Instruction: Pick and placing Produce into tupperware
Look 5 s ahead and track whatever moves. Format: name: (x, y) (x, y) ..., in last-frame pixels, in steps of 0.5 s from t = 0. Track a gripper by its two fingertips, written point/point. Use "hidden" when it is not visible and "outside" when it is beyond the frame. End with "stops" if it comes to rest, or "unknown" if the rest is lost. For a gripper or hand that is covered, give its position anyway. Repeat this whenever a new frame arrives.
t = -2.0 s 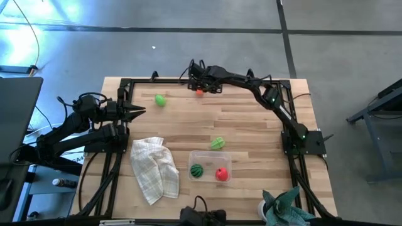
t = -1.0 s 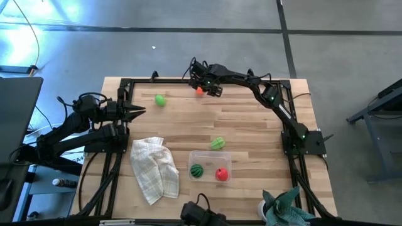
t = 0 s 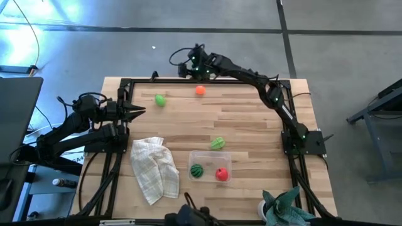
robot's right gripper: (178, 77)/(188, 81) (204, 103)/(215, 100) (204, 122)/(216, 117) (203, 134)/(214, 129) (202, 138)/(215, 136) (225, 142)/(237, 138) (221, 143)/(231, 138) (219, 133)/(228, 126) (223, 142)/(225, 132) (221, 143)/(217, 132) (222, 148)/(217, 138)

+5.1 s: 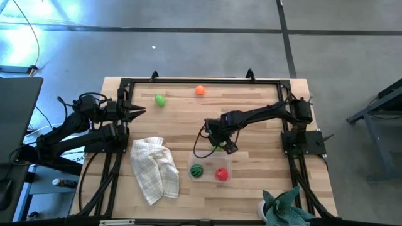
light green ridged starfruit: (218, 145) hidden hidden hidden hidden hidden hidden (203, 135) (203, 152) hidden hidden
robot's right gripper: (222, 148)/(216, 138) (221, 150)/(214, 140) (219, 150)/(213, 140) (218, 149)/(213, 141) (218, 149)/(214, 142) (215, 143)/(211, 136) (210, 133)/(208, 125) (204, 144)/(202, 134) (203, 164)/(205, 154) (205, 173)/(207, 164) (205, 174)/(207, 165)

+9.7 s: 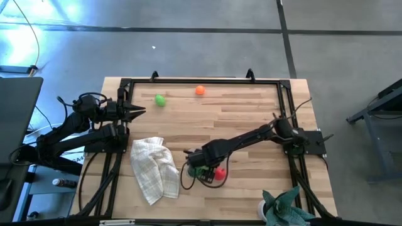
robot's left gripper: (146, 109)/(146, 111) (146, 109)/(146, 111) (146, 109)/(146, 111) (146, 109)/(146, 111) (146, 109)/(146, 111) (146, 109)/(146, 111) (146, 109)/(146, 111) (146, 109)/(146, 111) (146, 109)/(146, 111) (142, 97)/(143, 99) (141, 94)/(141, 95)
robot's right gripper: (208, 173)/(212, 161) (216, 165)/(219, 151) (234, 157)/(238, 141) (241, 161)/(242, 149) (249, 130)/(250, 122) (253, 142)/(251, 133) (252, 138)/(251, 133) stops

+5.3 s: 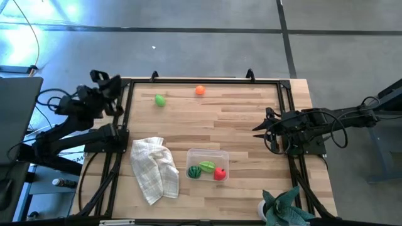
robot's left gripper: (121, 75)/(122, 77) (148, 72)/(149, 73) (159, 88)/(160, 88) (163, 91)/(164, 91) (161, 93)/(163, 94) (156, 94)/(166, 95) (154, 99)/(165, 99) (154, 97)/(165, 96) (157, 102)/(166, 102) stops

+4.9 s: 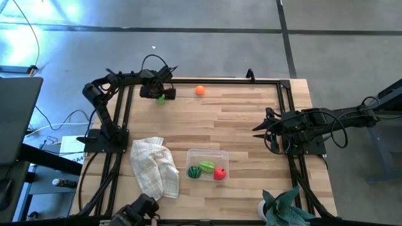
smooth green lime: (161, 99) (161, 99) (161, 99) (161, 99) (161, 99) (161, 99) (161, 99) (161, 99) (161, 99) (167, 99) (172, 101)
robot's left gripper: (157, 98)/(167, 99) (158, 98)/(167, 100) (158, 98)/(167, 100) (160, 98)/(167, 100) (160, 99)/(167, 101) (160, 99)/(168, 101) (161, 99)/(168, 101) (161, 99)/(168, 101) (162, 99)/(168, 101) (169, 97)/(175, 99) (171, 95)/(176, 98)

